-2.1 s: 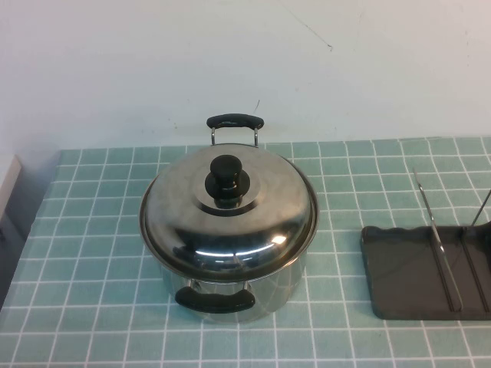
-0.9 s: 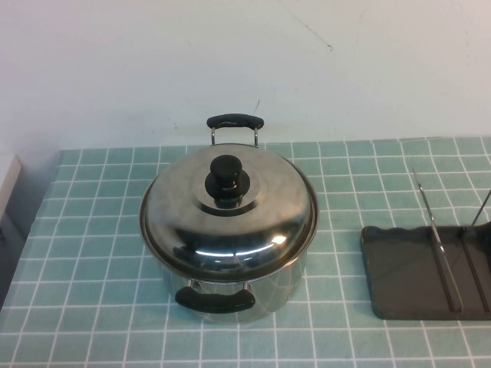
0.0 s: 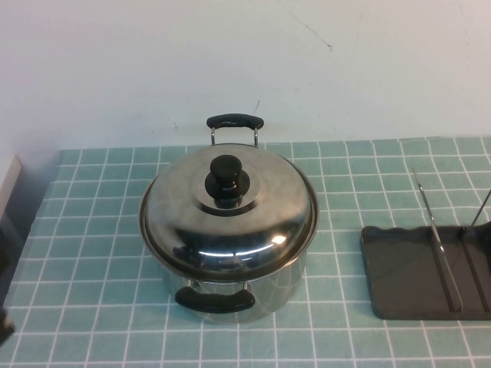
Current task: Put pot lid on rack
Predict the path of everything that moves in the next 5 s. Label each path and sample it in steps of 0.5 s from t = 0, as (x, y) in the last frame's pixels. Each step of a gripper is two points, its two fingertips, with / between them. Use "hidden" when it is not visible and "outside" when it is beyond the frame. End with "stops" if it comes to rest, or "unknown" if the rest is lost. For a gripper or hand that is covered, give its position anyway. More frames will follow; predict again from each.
steel pot lid with black knob: (229, 209) (229, 209) (229, 209) (229, 208) (229, 207) (248, 161) (280, 181) (290, 190) (326, 186) (346, 188) (361, 184)
left gripper: (5, 259)/(11, 327) (159, 171)/(154, 235) (207, 148)/(220, 201) (217, 163)/(252, 200) (215, 158)/(247, 173) (210, 93)/(246, 102) (240, 104)/(275, 112) (250, 111)/(285, 119) (277, 104)/(310, 114) (294, 103)/(325, 116) (302, 107)/(339, 125)
right gripper: outside outside outside outside outside outside outside outside outside (461, 189)/(477, 176) (421, 140)/(441, 130)

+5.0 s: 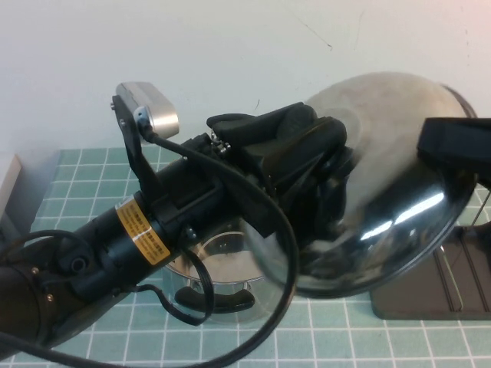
steel pot lid with black knob: (361, 184) (377, 152) (395, 130) (441, 151) (462, 181) (469, 197) (475, 213) stops
left gripper: (302, 107)/(339, 125) (274, 118)/(318, 133) (227, 115)/(261, 138) (213, 153)/(216, 213) (211, 155)/(215, 215) (199, 161)/(206, 218) (187, 167)/(197, 222) (114, 205)/(124, 282) (34, 271)/(46, 354) (7, 310)/(14, 366) (8, 308)/(15, 366)
right gripper: (421, 140)/(441, 130) (386, 149)/(407, 141) (392, 144)/(409, 134) (418, 172)/(428, 163) (434, 193)/(443, 186) outside outside outside outside outside outside

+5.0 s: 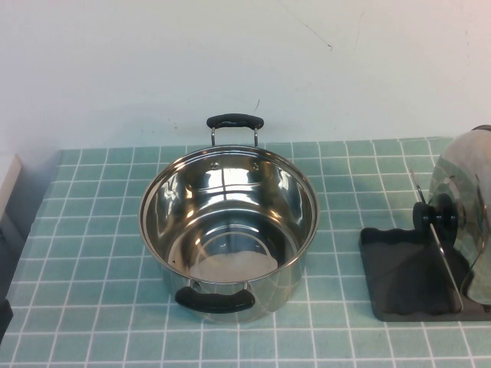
left gripper: (8, 308)/(15, 366) (8, 308)/(15, 366) (8, 308)/(15, 366) (15, 315)/(20, 366) (20, 320)/(23, 366) outside outside outside outside outside outside

